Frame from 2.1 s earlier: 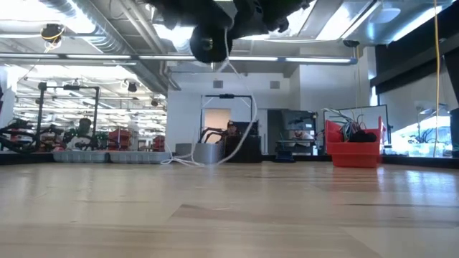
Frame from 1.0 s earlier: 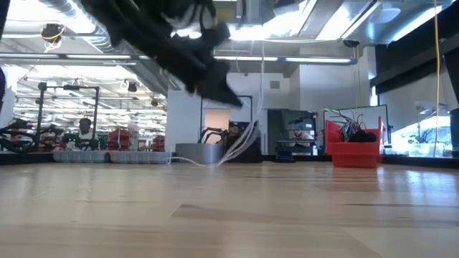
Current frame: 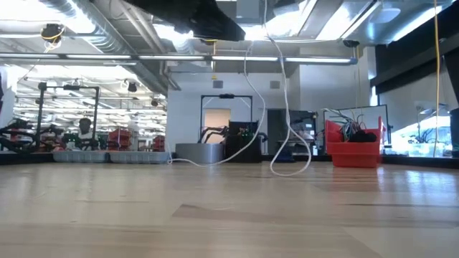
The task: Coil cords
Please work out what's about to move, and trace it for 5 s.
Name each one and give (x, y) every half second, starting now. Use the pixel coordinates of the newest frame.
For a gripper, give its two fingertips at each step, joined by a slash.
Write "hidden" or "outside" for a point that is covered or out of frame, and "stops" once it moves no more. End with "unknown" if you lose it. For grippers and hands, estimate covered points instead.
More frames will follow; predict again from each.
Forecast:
white cord: (258, 116) (258, 118) (251, 133) (170, 152) (156, 151) (158, 143) (184, 154) (184, 155) (186, 145) stops
robot's left gripper: (239, 36)/(243, 36) (248, 57)/(253, 57) (233, 74)/(233, 75) (122, 141)/(122, 142) (53, 181)/(51, 183) (47, 142)/(34, 150) (82, 93)/(68, 96) (218, 33)/(220, 36) (232, 24)/(236, 21) (241, 10)/(245, 7) (244, 26)/(247, 24)

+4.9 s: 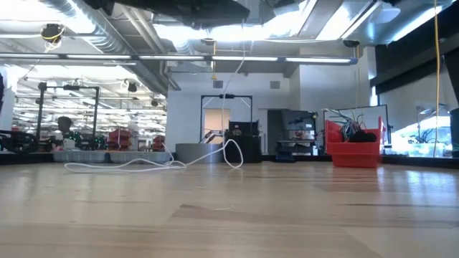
white cord: (184, 145) (181, 147) (178, 148) (158, 147) (160, 141) (168, 138) (175, 143) (180, 145) (186, 142) (191, 139) (170, 142)
black ring spool: hidden hidden hidden hidden hidden (222, 51) (213, 37) (211, 19) (214, 8) (216, 1) hidden
robot's left gripper: (245, 16)/(247, 13) (244, 44)/(248, 44) (243, 35)/(245, 36) (203, 42)/(203, 42) (185, 6)/(185, 6) (213, 4)/(213, 4) (225, 27)/(225, 27) (229, 39)/(229, 39) (230, 47)/(230, 47) (232, 53)/(234, 52) (217, 67)/(217, 67)
robot's right gripper: outside outside outside outside (241, 30)/(241, 30) (234, 50)/(235, 50) (221, 38)/(222, 38) (222, 3)/(222, 3) outside outside outside

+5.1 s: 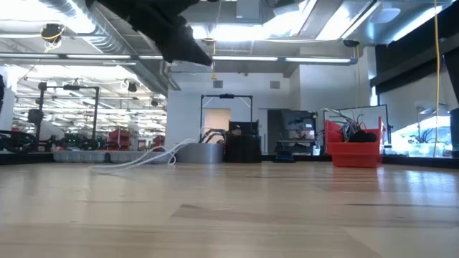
white cord: (165, 143) (147, 129) (149, 126) (171, 128) (193, 130) (199, 121) (202, 115) (225, 118) (255, 141) (263, 145) (262, 140)
black ring spool: hidden (209, 13) (210, 43) (209, 24) (208, 6) hidden hidden hidden hidden hidden hidden
robot's left gripper: (209, 63)/(209, 63) (174, 25)/(174, 25) (187, 6)/(187, 6) (223, 22)/(223, 22) (231, 41)/(231, 41) (231, 50)/(231, 51) (226, 63)/(226, 63) (204, 96)/(204, 98) (197, 58)/(196, 61) (200, 24)/(200, 24) (229, 20)/(229, 16)
robot's right gripper: outside (221, 6)/(222, 6) (222, 38)/(222, 38) (218, 25)/(218, 25) outside outside outside outside outside outside outside

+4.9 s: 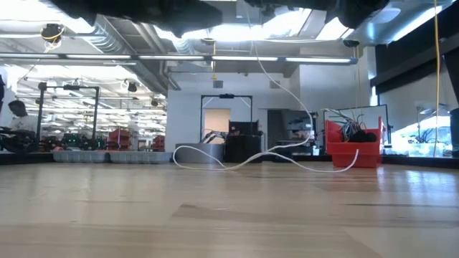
white cord: (262, 140) (262, 140) (262, 139) (261, 139) (263, 140) (261, 141) (255, 145) (240, 143) (229, 136) (237, 134) (238, 136)
black ring spool: hidden hidden hidden hidden hidden hidden hidden (220, 0) (222, 45) (208, 54) (201, 29)
robot's left gripper: (221, 19)/(221, 14) (246, 21)/(249, 17) (256, 42)/(259, 42) (251, 48)/(255, 48) (248, 55)/(252, 56) (258, 32)/(260, 29) (242, 70)/(242, 70) (189, 50)/(189, 50) (178, 21)/(178, 21) (209, 22)/(209, 22) (223, 39)/(223, 39)
robot's right gripper: outside outside outside outside outside outside outside outside (233, 40)/(233, 40) (220, 48)/(220, 48) (211, 23)/(211, 24)

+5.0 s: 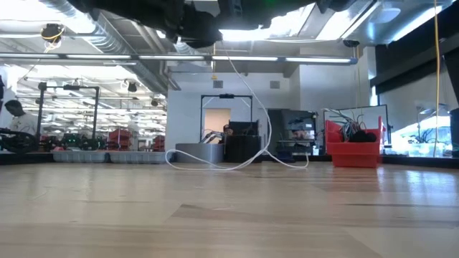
white cord: (238, 136) (235, 135) (232, 125) (234, 127) (233, 127) (234, 128) (227, 128) (194, 133) (194, 133) (202, 139) (201, 140)
black ring spool: (201, 29) (201, 0) hidden hidden hidden hidden hidden (203, 0) (219, 54) (195, 39) (191, 10)
robot's left gripper: (223, 39)/(223, 39) (223, 43)/(223, 43) (219, 52)/(219, 52) (214, 51)/(214, 51) (216, 51)/(218, 50) (221, 40)/(223, 37) (213, 59)/(213, 59) (172, 50)/(172, 50) (169, 29)/(169, 29) (208, 23)/(208, 23) (215, 42)/(215, 42)
robot's right gripper: (211, 23)/(211, 24) outside outside outside outside outside outside outside (230, 46)/(230, 46) (208, 38)/(208, 38) outside

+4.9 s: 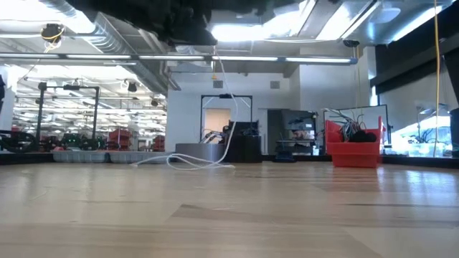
white cord: (203, 141) (194, 135) (183, 135) (172, 134) (170, 133) (173, 133) (178, 134) (175, 135) (168, 136) (167, 134) (171, 131)
black ring spool: (191, 10) hidden hidden (214, 45) (192, 50) (182, 21) hidden hidden (210, 14) (212, 58) (190, 53)
robot's left gripper: (215, 41)/(215, 41) (214, 47)/(214, 46) (188, 54)/(188, 54) (165, 33)/(165, 33) (181, 19)/(181, 19) (197, 33)/(197, 33) (202, 52)/(202, 52) (199, 61)/(199, 61) (179, 61)/(179, 61) (172, 37)/(172, 37) (198, 31)/(198, 30)
robot's right gripper: (205, 6)/(205, 6) outside outside (221, 34)/(222, 34) (202, 56)/(202, 56) (191, 17)/(192, 17) outside outside outside (226, 56)/(227, 56) (204, 55)/(205, 55)

